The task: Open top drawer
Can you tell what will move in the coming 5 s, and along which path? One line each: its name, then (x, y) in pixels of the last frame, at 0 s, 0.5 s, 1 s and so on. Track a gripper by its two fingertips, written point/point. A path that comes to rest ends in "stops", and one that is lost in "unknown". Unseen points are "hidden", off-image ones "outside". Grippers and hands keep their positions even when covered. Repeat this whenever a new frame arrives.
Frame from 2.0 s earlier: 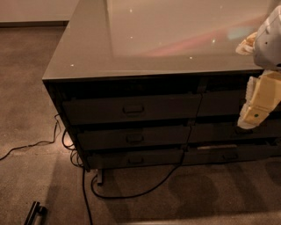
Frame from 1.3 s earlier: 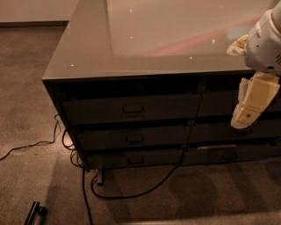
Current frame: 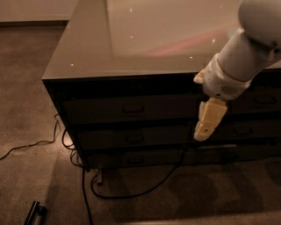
robot gripper: (198, 138)/(195, 80) (180, 138)/(176, 87) (168, 136)/(164, 90) (167, 137)/(163, 91) (162, 139)/(157, 93) (157, 136)/(151, 92) (151, 132)/(146, 91) (151, 130)/(147, 90) (152, 127)/(150, 89) (150, 127)/(148, 90) (147, 125)/(146, 91)

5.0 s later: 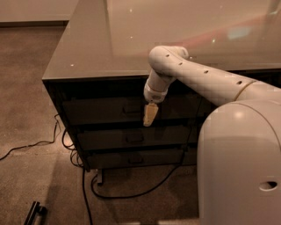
dark gray drawer: (133, 108) (133, 109) (133, 112) (133, 115) (133, 118) (133, 120) (133, 123) (134, 129) (134, 132) stops
green snack bag: hidden hidden (128, 87) (128, 90) (128, 93) (129, 96) (129, 99) (130, 108) (130, 111) (130, 112) (130, 113)
robot gripper: (147, 125)/(146, 91) (147, 119)/(147, 98) (148, 111)/(147, 103) (149, 118)/(148, 103) (149, 129)/(148, 102) (151, 142)/(149, 106) (157, 161)/(154, 119) (157, 162)/(155, 130) (158, 165)/(156, 135) (158, 169)/(157, 136) (159, 173)/(157, 138)

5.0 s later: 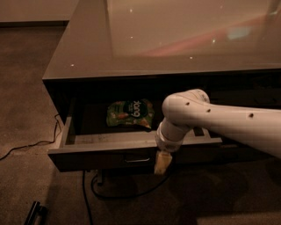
robot gripper: (159, 173)/(157, 138) (161, 179)/(159, 140) (163, 186)/(161, 142) (164, 186)/(162, 140) (163, 173)/(161, 128) (162, 161)/(160, 117) (162, 143)/(159, 119) (161, 135)/(159, 120) (160, 127)/(159, 122) (159, 132)/(158, 128) (161, 142)/(159, 138)

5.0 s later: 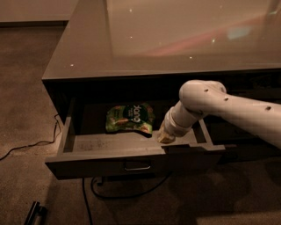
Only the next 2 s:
dark gray drawer: (135, 138) (135, 140) (136, 142) stops
green snack bag: (130, 119) (131, 122) (131, 124) stops
robot gripper: (161, 142)/(159, 138) (163, 148)/(161, 144) (165, 152)/(163, 148) stops

